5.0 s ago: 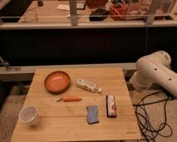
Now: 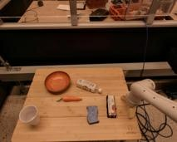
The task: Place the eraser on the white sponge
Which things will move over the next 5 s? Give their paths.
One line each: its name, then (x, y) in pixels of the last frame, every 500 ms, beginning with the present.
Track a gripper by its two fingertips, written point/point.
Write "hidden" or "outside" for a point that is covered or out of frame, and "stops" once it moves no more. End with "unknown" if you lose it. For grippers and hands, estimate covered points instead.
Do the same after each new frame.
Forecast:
black eraser with white label: (111, 106) (111, 106) (111, 106) (111, 106) (109, 107) (108, 108) (106, 108) (105, 109) (103, 110) (101, 110) (100, 111)
robot's right gripper: (129, 116)/(122, 99) (129, 116)/(122, 99) (129, 116)/(122, 99) (129, 114)/(120, 96) (128, 111)/(115, 95) (125, 112)/(108, 102) (126, 113)/(109, 103) (121, 112)/(111, 106) (117, 109)/(116, 109) (109, 108)/(108, 108) (101, 109)/(100, 109)

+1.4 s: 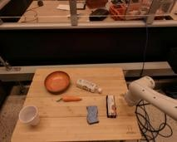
black eraser with white label: (111, 106) (110, 107) (108, 108) (106, 108) (105, 109) (103, 110) (102, 110) (100, 111) (99, 112) (99, 113) (99, 114)
robot's right gripper: (129, 114)/(121, 97) (129, 111)/(117, 94) (126, 112)/(109, 102) (125, 112)/(108, 103) (122, 112)/(110, 105) (118, 110)/(116, 108) (112, 108)/(111, 108) (102, 109)/(101, 108) (101, 110)/(100, 110) (101, 111)/(100, 111) (100, 112)/(99, 112)

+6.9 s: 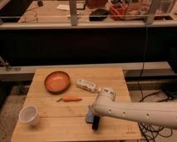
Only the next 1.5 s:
black eraser with white label: (97, 119) (95, 117) (92, 116) (90, 114)
robot's right gripper: (97, 115)/(96, 115) (93, 113)/(92, 113) (97, 113)/(85, 110) (101, 113)/(82, 109)

